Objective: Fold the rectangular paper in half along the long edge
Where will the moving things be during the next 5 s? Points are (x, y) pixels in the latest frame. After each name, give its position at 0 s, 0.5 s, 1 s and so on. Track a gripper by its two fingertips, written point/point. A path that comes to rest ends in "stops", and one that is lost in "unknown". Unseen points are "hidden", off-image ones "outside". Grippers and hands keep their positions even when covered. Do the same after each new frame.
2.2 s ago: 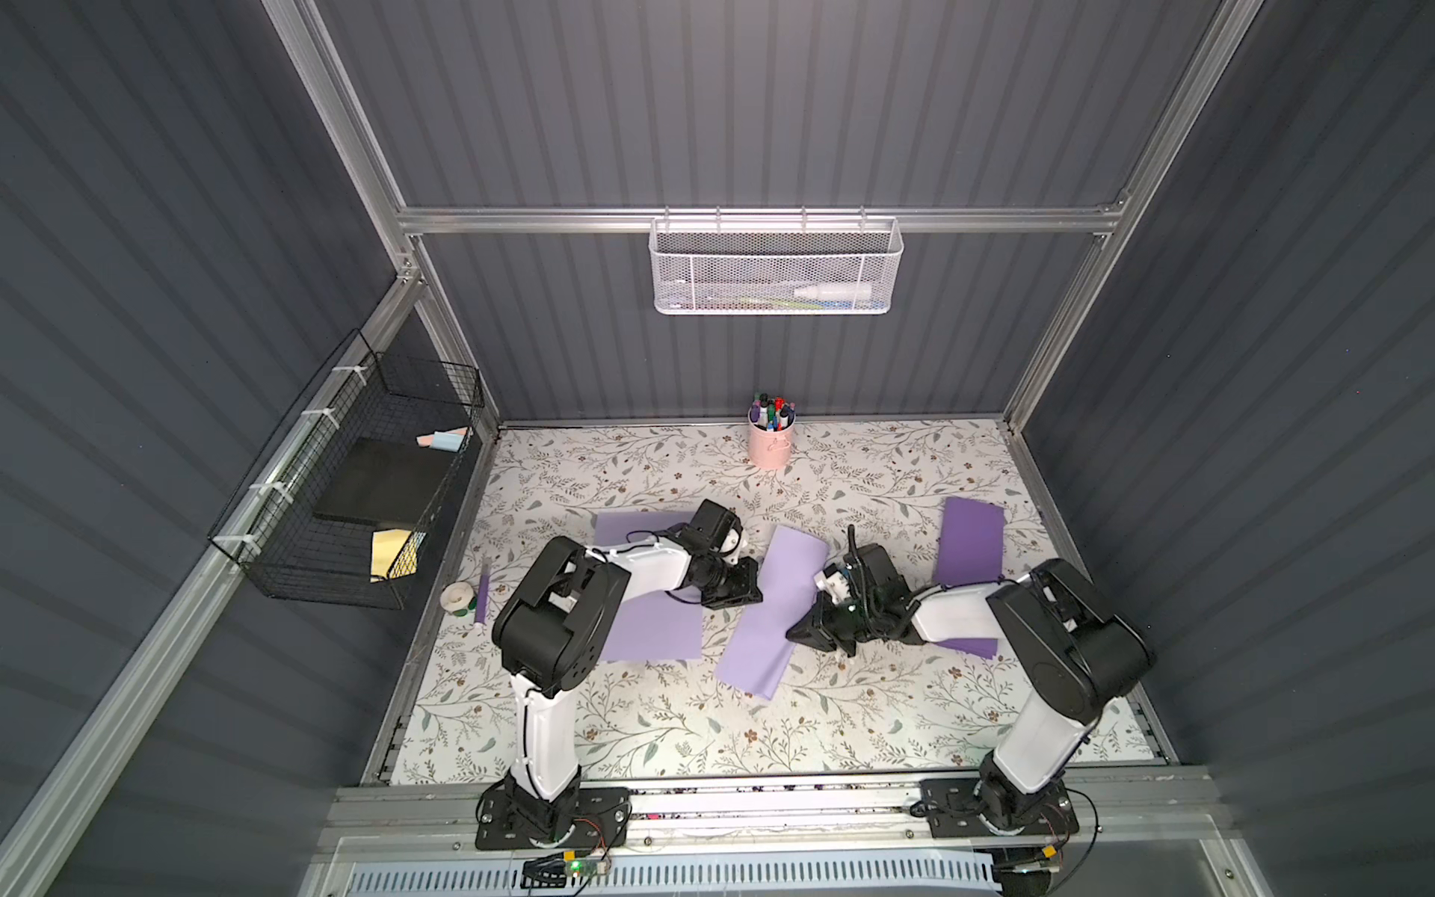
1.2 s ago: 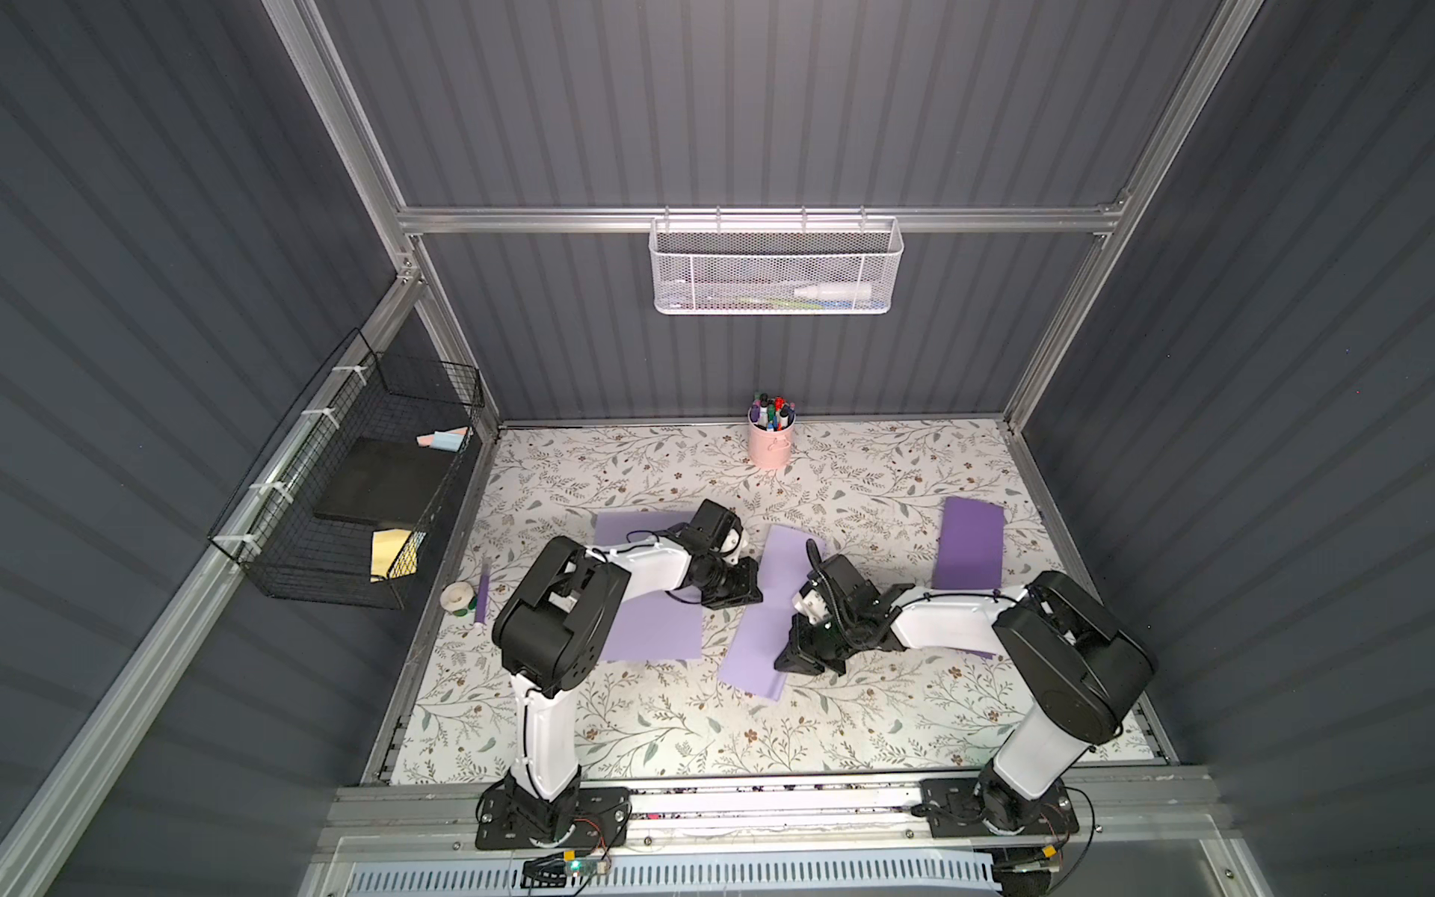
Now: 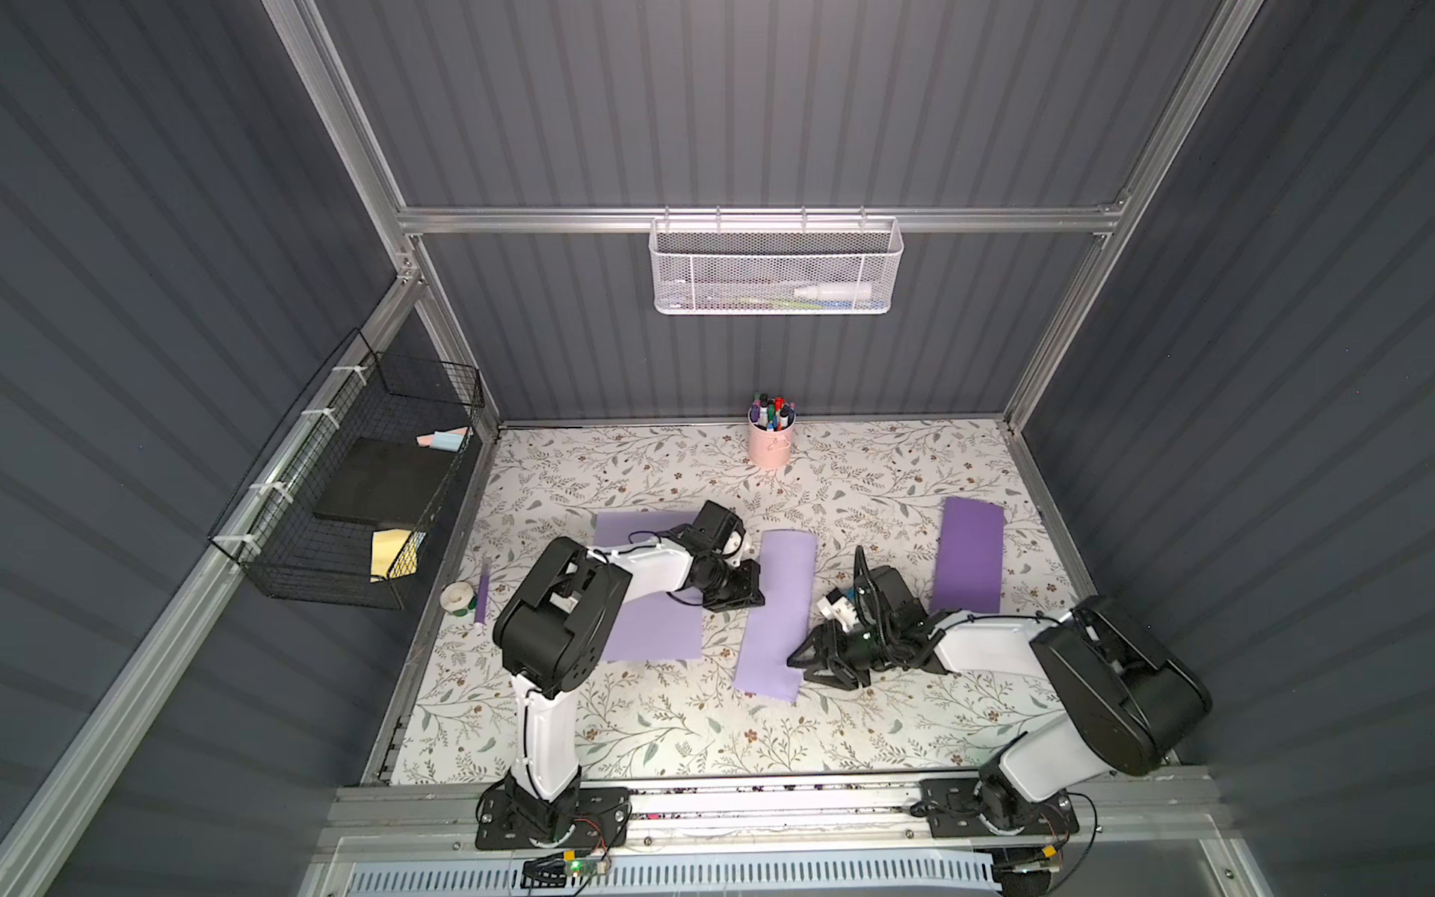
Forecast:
right gripper: (787, 659)/(789, 666) (785, 661)/(788, 668) (779, 669)/(781, 675) (778, 679)/(781, 686) (787, 668)/(789, 675) (789, 649)/(791, 655) (785, 635)/(787, 641) (790, 611)/(792, 618) (792, 590)/(794, 597) (790, 579)/(793, 585) (787, 566)/(789, 573)

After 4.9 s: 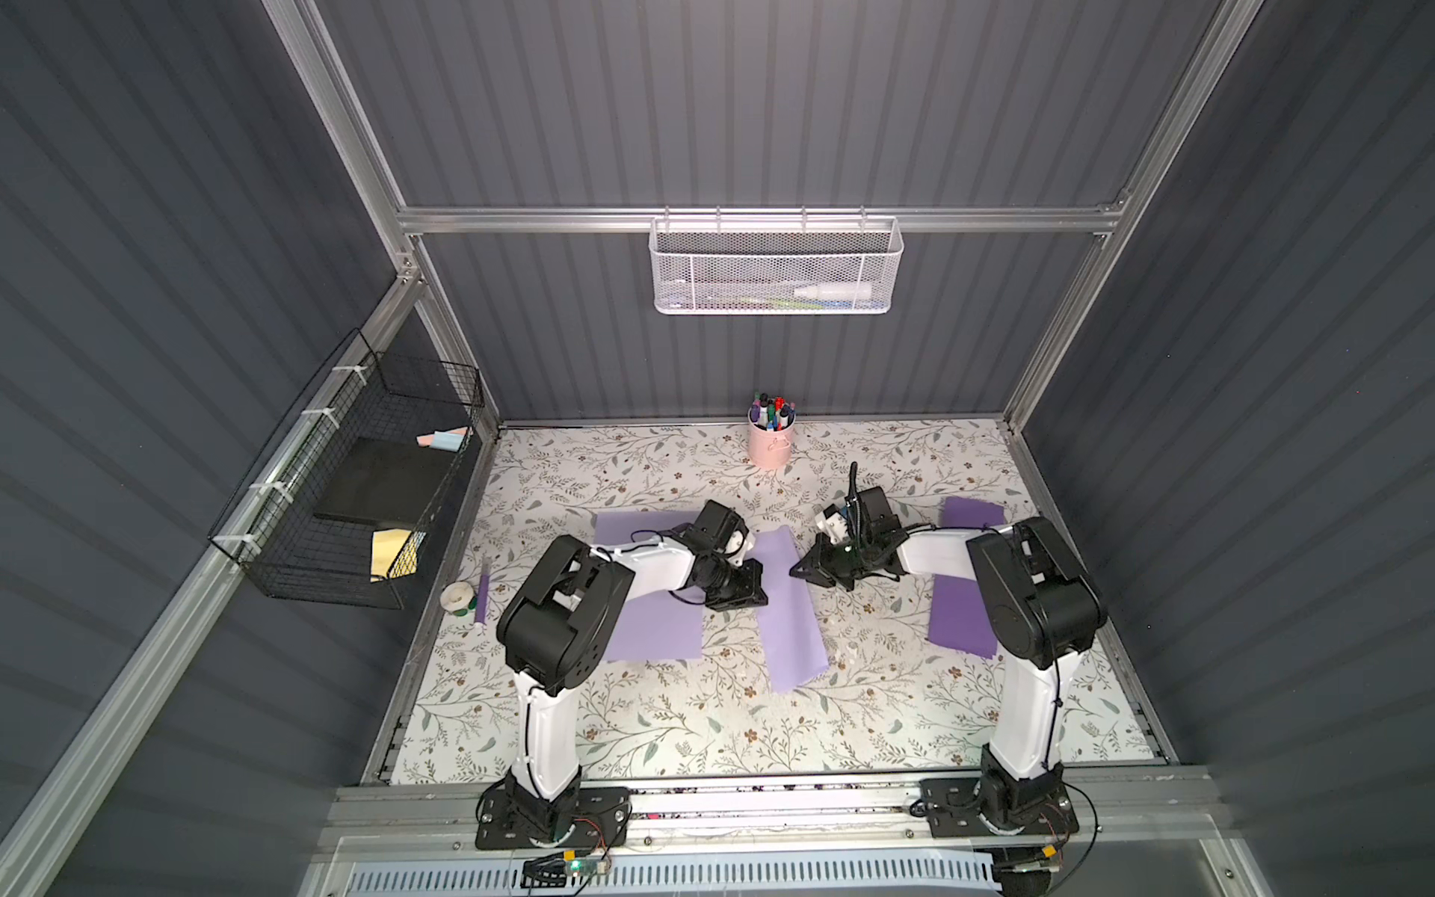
folded light purple paper: (787, 610) (792, 605) (792, 608) (794, 605) (794, 605) (794, 605) (796, 603) (820, 603) (844, 604) (857, 604) (869, 605)
left gripper: (767, 597)/(765, 603) (767, 597)/(765, 603) (767, 597)/(765, 603) (767, 597)/(765, 603) (767, 597)/(765, 603) (767, 597)/(765, 603) (767, 597)/(765, 603) (777, 573)/(775, 580) (765, 559)/(762, 565) (715, 565)/(712, 572) (666, 572)/(661, 578)
right gripper: (789, 570)/(792, 576) (778, 552)/(780, 558) (780, 554)/(783, 561) (775, 529)/(777, 536) (768, 528)/(770, 535) (764, 529)/(766, 536) (763, 533)/(765, 540) (792, 532)/(794, 539) (802, 532)/(804, 539) (771, 534)/(774, 540) (741, 535)/(743, 542)

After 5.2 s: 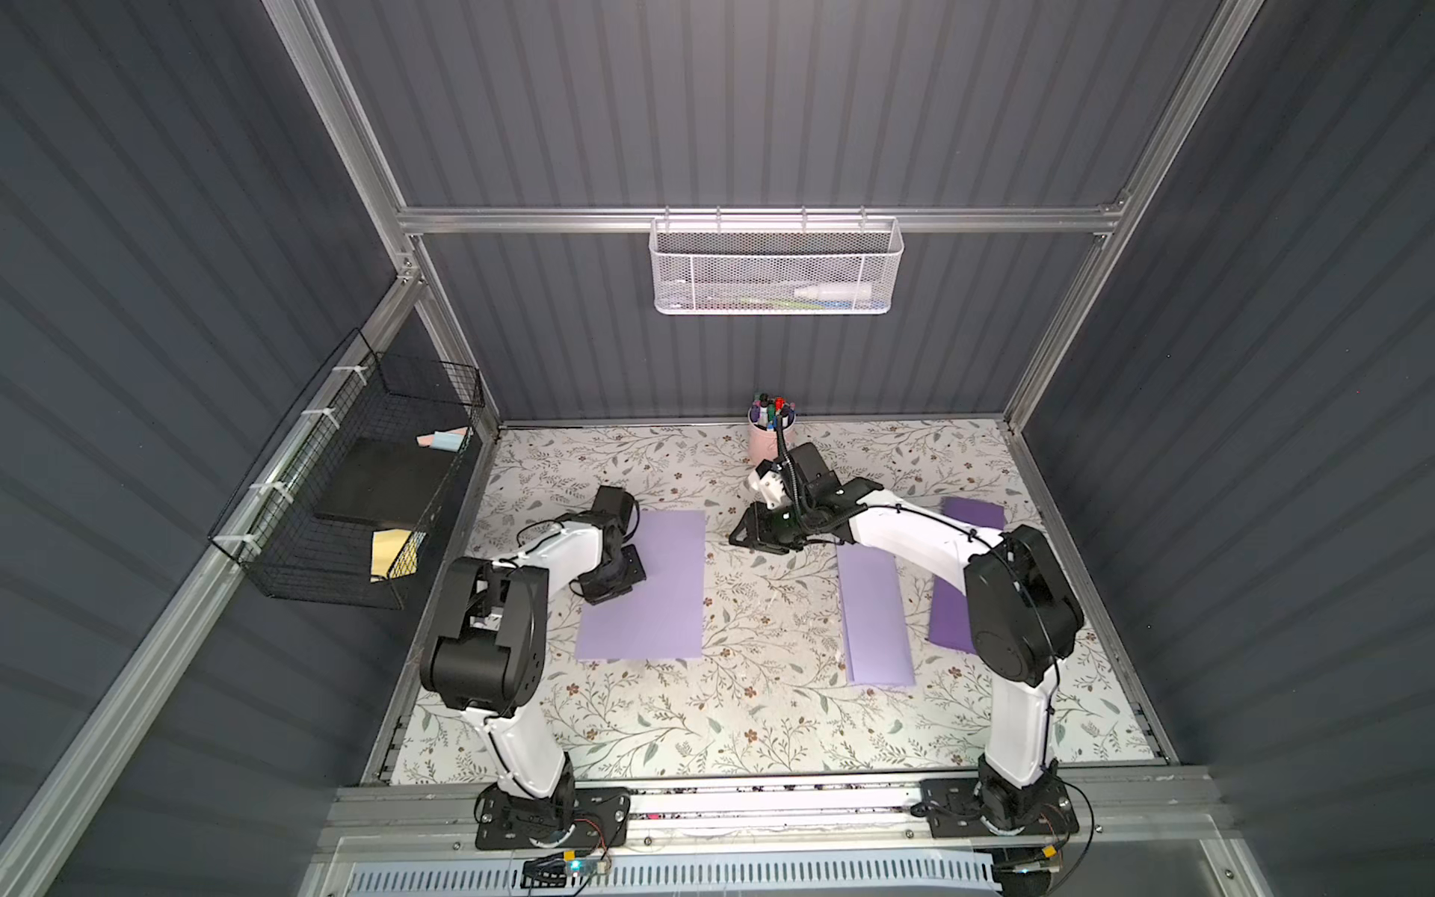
light purple paper sheet: (643, 585) (677, 582) (705, 580) (710, 579) (711, 579) (709, 577) (712, 574) (713, 576) (718, 576) (729, 619) (751, 606)
left gripper: (646, 574)/(641, 581) (679, 581)/(676, 588) (707, 588)/(705, 594) (713, 588)/(710, 594) (715, 588)/(713, 594) stops
right gripper: (729, 536)/(731, 543) (749, 562)/(751, 568) (763, 583)/(765, 589) (764, 581)/(766, 588) (761, 573)/(763, 580) (731, 554)/(733, 561) (718, 523)/(720, 529) (738, 544)/(740, 550) (753, 558)/(755, 565) (762, 601)/(765, 608) (785, 610)/(787, 617)

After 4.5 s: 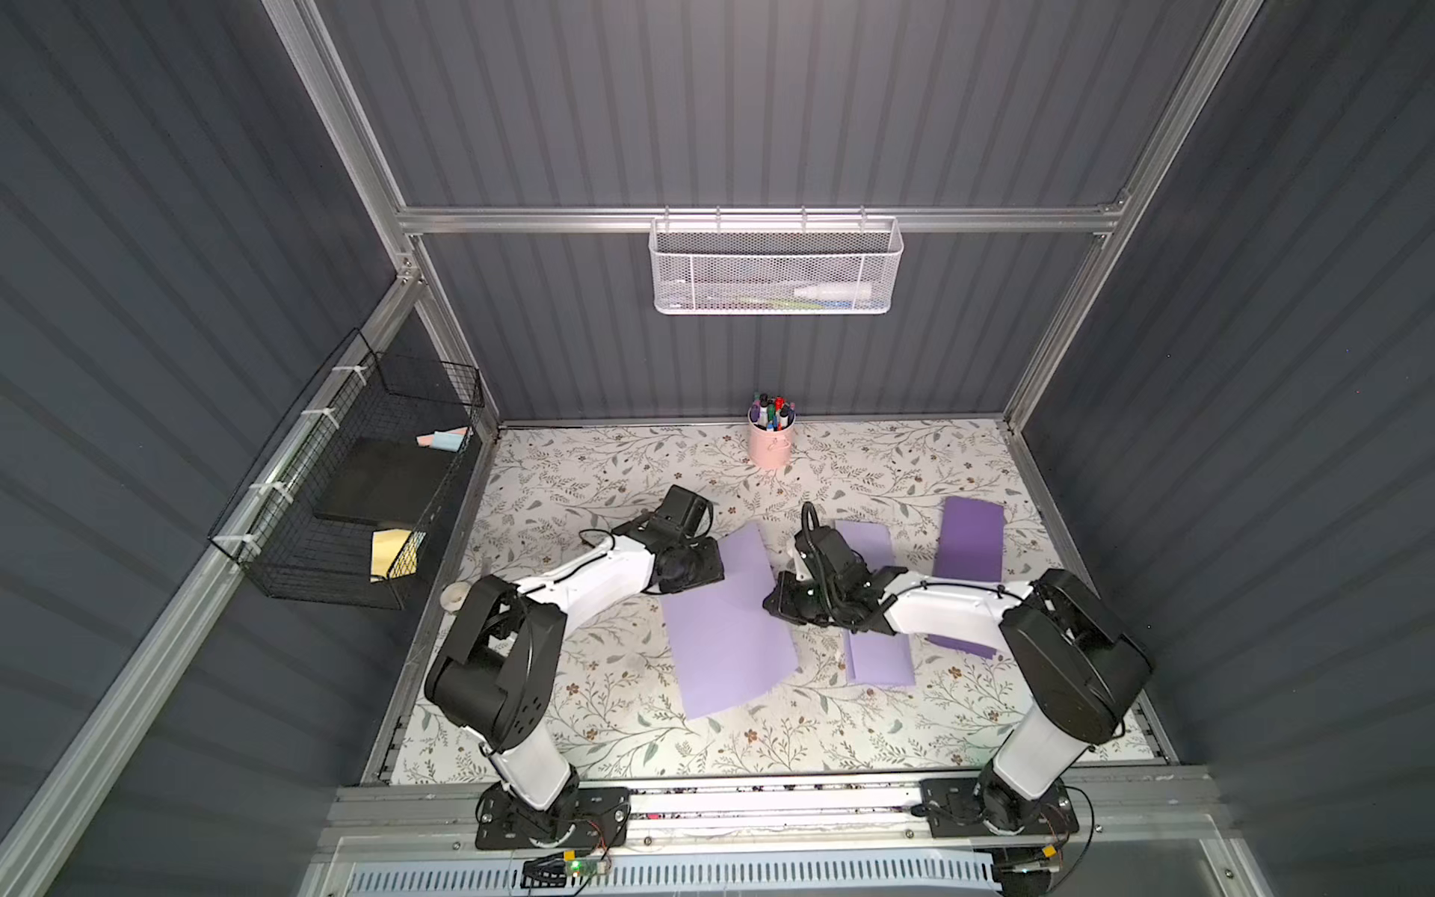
light purple paper sheet: (729, 619) (751, 606) (752, 601) (751, 601) (748, 603) (750, 606) (746, 596) stops
right gripper: (762, 601)/(765, 608) (785, 610)/(787, 617) (784, 600)/(786, 608) (791, 591)/(794, 598) (788, 593)/(791, 600) (795, 602)/(797, 608) (786, 582)/(789, 589) (759, 574)/(761, 581) (750, 567)/(752, 574) (739, 573)/(741, 580) (732, 580)/(734, 587)

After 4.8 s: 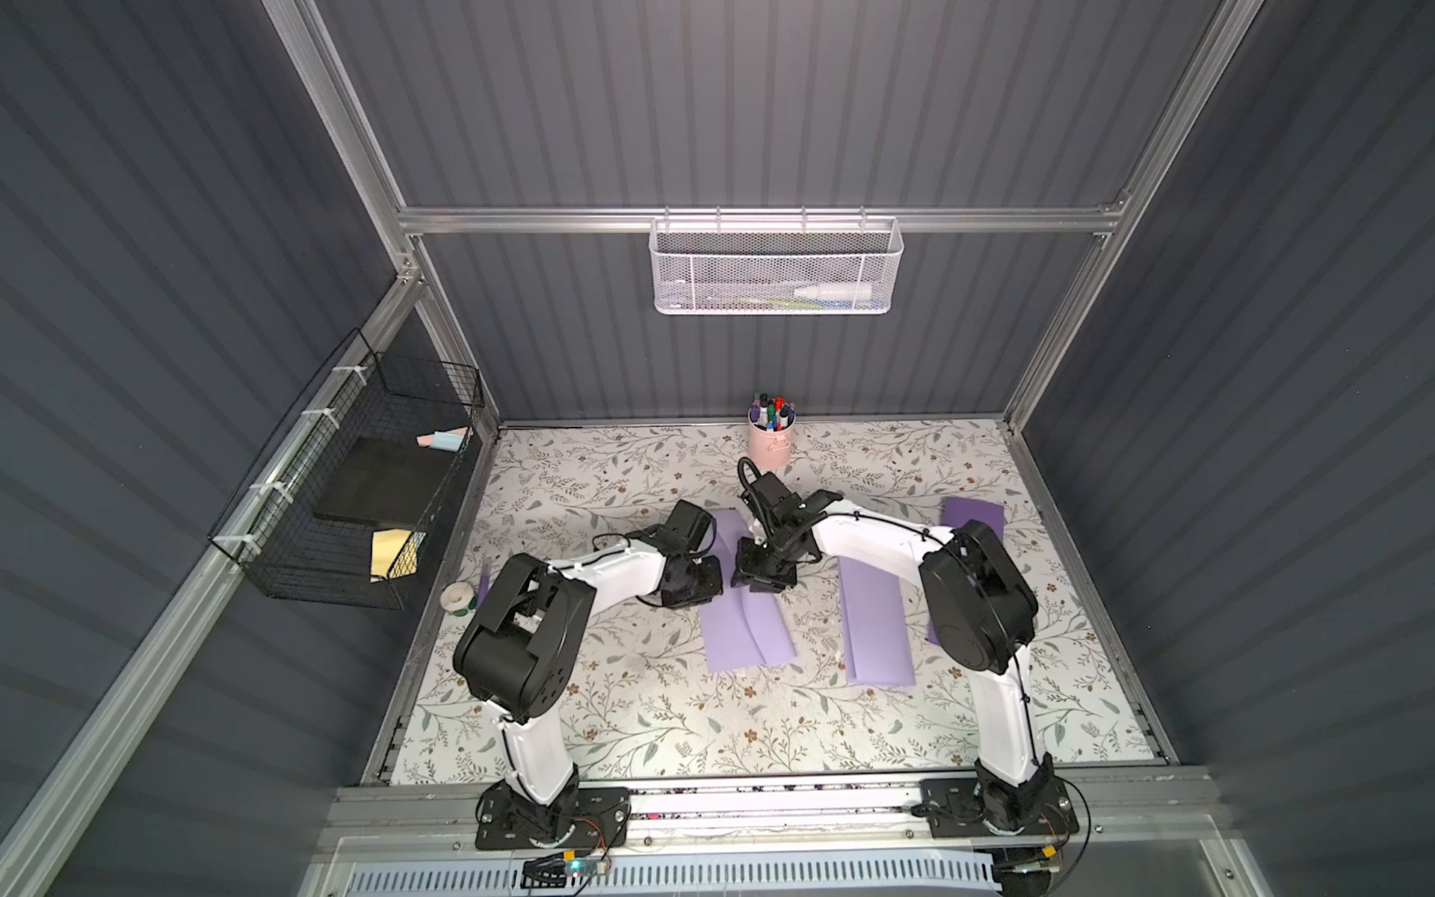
right gripper: (731, 579)/(733, 585) (733, 583)/(735, 589) (735, 587)/(737, 593) (735, 588)/(738, 594) (746, 582)/(749, 589) (765, 573)/(767, 580) (783, 565)/(786, 571) stops

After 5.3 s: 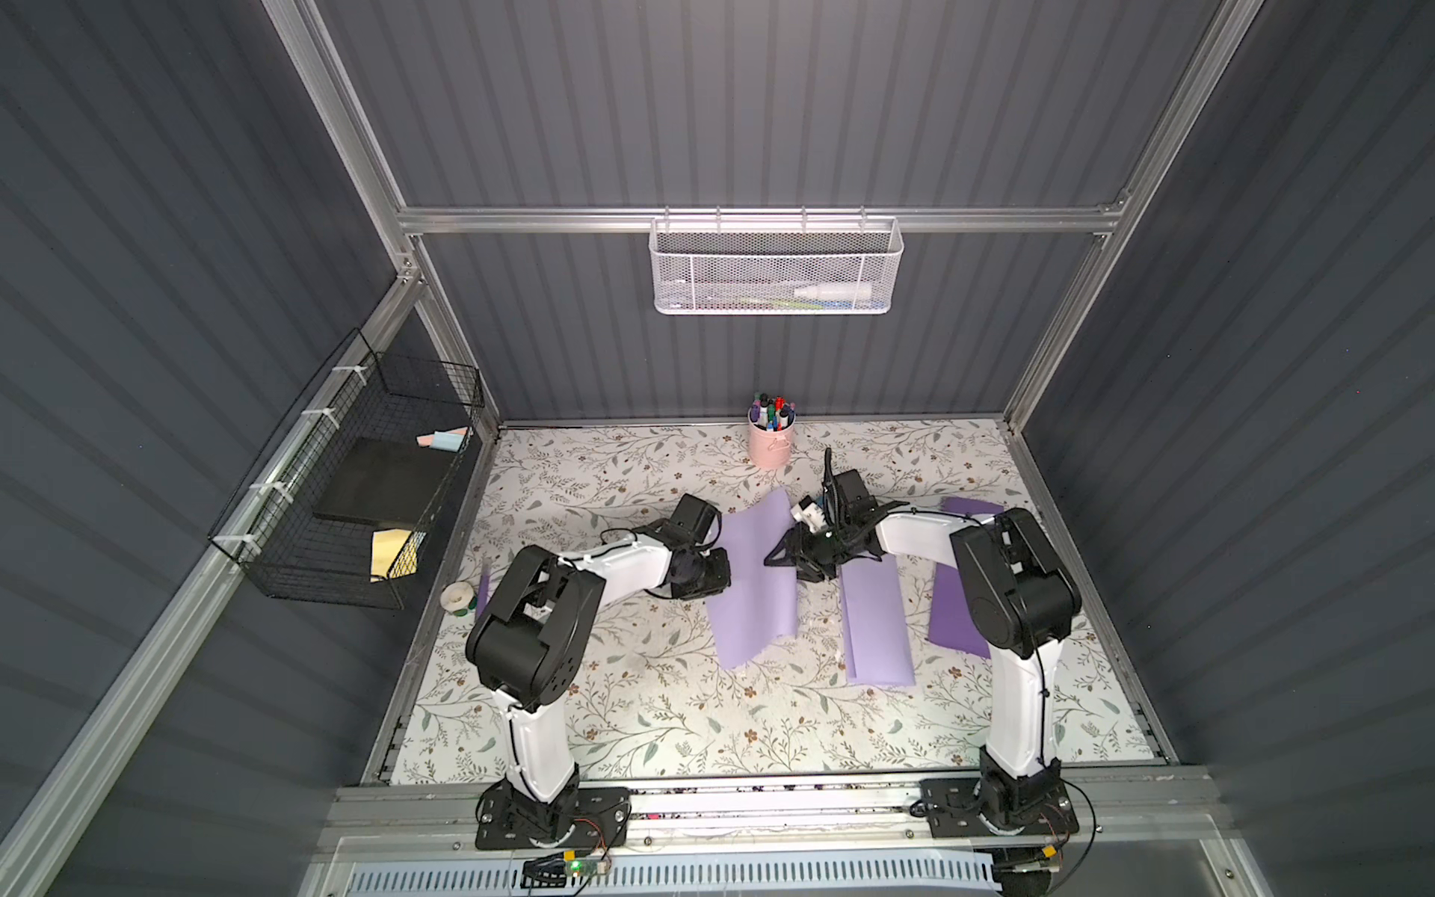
right gripper: (762, 558)/(765, 565) (769, 531)/(771, 538) (780, 538)/(782, 545) (791, 550)/(793, 557) (797, 561)/(799, 567) (801, 564)/(803, 571) (803, 574)/(805, 581) (805, 574)/(807, 581) (803, 576)/(805, 583) (779, 575)/(781, 581) (755, 573)/(757, 580)

